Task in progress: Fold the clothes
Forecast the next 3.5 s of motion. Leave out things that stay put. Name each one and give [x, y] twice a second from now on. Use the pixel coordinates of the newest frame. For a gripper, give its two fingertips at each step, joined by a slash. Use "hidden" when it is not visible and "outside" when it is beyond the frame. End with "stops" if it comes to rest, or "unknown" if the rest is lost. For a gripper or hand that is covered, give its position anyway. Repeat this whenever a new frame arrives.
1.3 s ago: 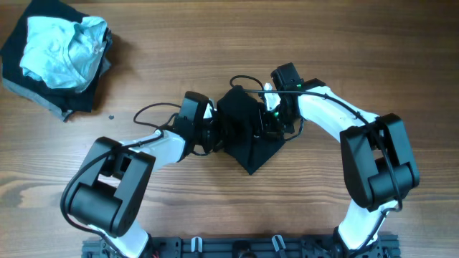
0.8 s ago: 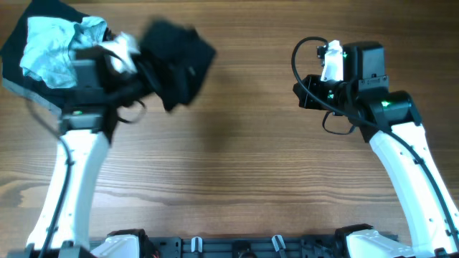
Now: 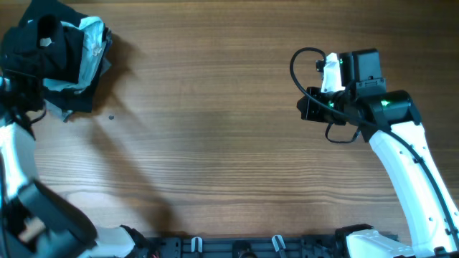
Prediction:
robot's left gripper: [41, 82]/[42, 51] [92, 106]/[127, 97] [74, 174]/[128, 172] [73, 174]/[127, 173] [72, 174]/[126, 173] [72, 174]/[126, 173] [66, 144]/[122, 144] [114, 124]/[160, 136]
robot's right gripper: [299, 104]/[300, 104] [329, 111]/[341, 109] [326, 157]/[367, 142] [349, 150]/[406, 130] [301, 143]/[337, 129] stops

